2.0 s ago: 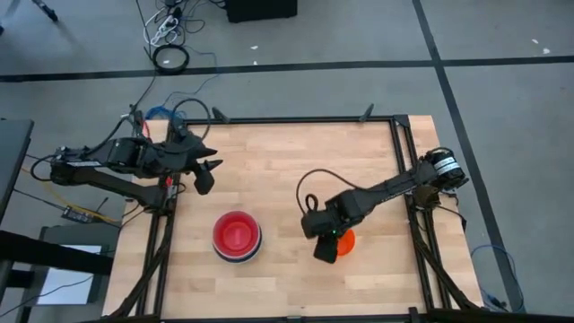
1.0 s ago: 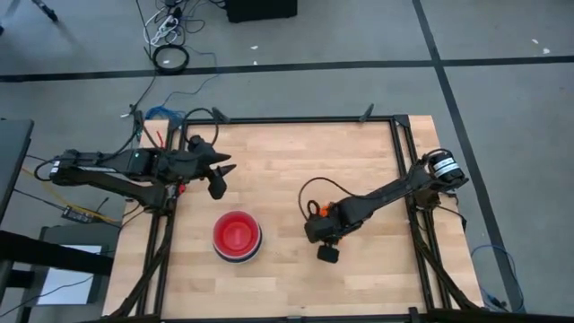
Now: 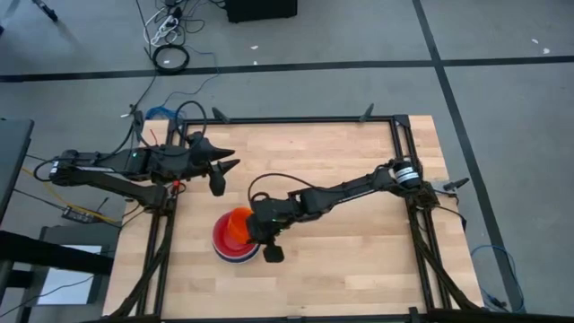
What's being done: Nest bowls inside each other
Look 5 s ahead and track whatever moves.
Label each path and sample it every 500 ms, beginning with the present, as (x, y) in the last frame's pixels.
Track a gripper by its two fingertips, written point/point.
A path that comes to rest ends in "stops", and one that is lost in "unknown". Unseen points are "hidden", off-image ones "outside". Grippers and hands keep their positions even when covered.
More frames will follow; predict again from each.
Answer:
orange bowl: (244, 225) (237, 233) (237, 233) (237, 233) (248, 228) (281, 218) (290, 215) (290, 213) (285, 204) (281, 193) (280, 187)
pink bowl: (236, 233) (237, 233) (237, 233) (237, 233) (248, 228) (281, 218) (290, 215) (290, 213) (286, 205) (282, 194) (280, 188)
dark blue bowl: (238, 238) (238, 238) (238, 237) (238, 237) (248, 233) (280, 222) (290, 219) (290, 217) (286, 210) (282, 199) (281, 192)
gray bowl: (238, 240) (238, 240) (238, 240) (238, 240) (248, 235) (279, 223) (289, 221) (289, 219) (286, 212) (282, 201) (281, 194)
robot's left gripper: (235, 152)/(239, 160) (234, 152)/(239, 161) (230, 198)/(230, 207) (209, 262)/(208, 270) (224, 243)/(225, 252) (249, 213)/(252, 222) (244, 221)/(246, 231) (246, 218)/(248, 227) (247, 214)/(250, 223) (248, 212)/(250, 221) (258, 208)/(260, 219)
robot's right gripper: (246, 244)/(246, 244) (247, 251)/(245, 246) (266, 235)/(265, 226) (297, 201)/(298, 193) (300, 199)/(301, 191) (301, 196)/(302, 188) (327, 229)/(327, 222) (308, 252)/(307, 246) (294, 234)/(293, 229) (284, 211)/(284, 206) (278, 216)/(277, 211)

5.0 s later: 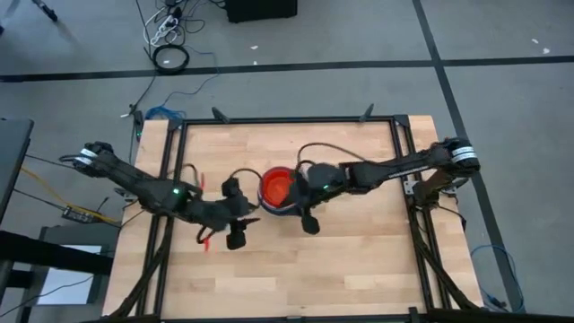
robot's left gripper: (258, 208)/(260, 219) (222, 127)/(227, 143) (208, 91)/(216, 104) (127, 77)/(134, 88) (103, 95)/(104, 103) (49, 88)/(48, 96) (79, 117)/(79, 124) (122, 131)/(125, 139) (129, 133)/(131, 141) (148, 143)/(151, 151) (102, 141)/(103, 152)
robot's right gripper: (278, 216)/(277, 211) (363, 165)/(361, 156) (371, 133)/(370, 125) (404, 121)/(402, 113) (420, 134)/(417, 127) (416, 146)/(413, 139) (418, 161)/(415, 155) (416, 165)/(413, 159) (404, 173)/(401, 167) (394, 180)/(391, 175) (399, 181)/(396, 176)

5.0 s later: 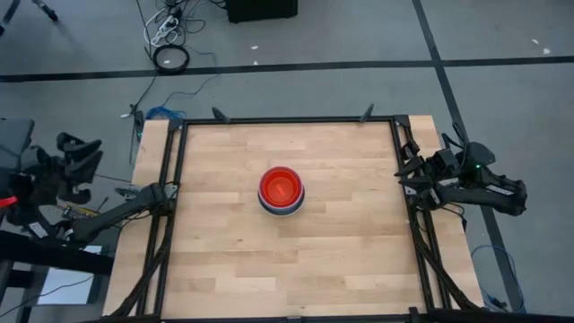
robot's left gripper: (102, 141)/(103, 152) (123, 148)/(126, 157) (175, 150)/(176, 159) (203, 157)/(203, 165) (217, 164)/(216, 172) (218, 173)/(215, 181) (220, 183)/(217, 192) (219, 196)/(214, 205) (219, 200)/(214, 209) (226, 200)/(222, 210) (227, 197)/(224, 207)
robot's right gripper: (399, 181)/(396, 176) (398, 181)/(395, 176) (398, 181)/(395, 176) (397, 182)/(394, 176) (396, 182)/(393, 177) (375, 190)/(373, 185) (363, 194)/(361, 189) (363, 194)/(361, 189) (362, 197)/(360, 192) stops

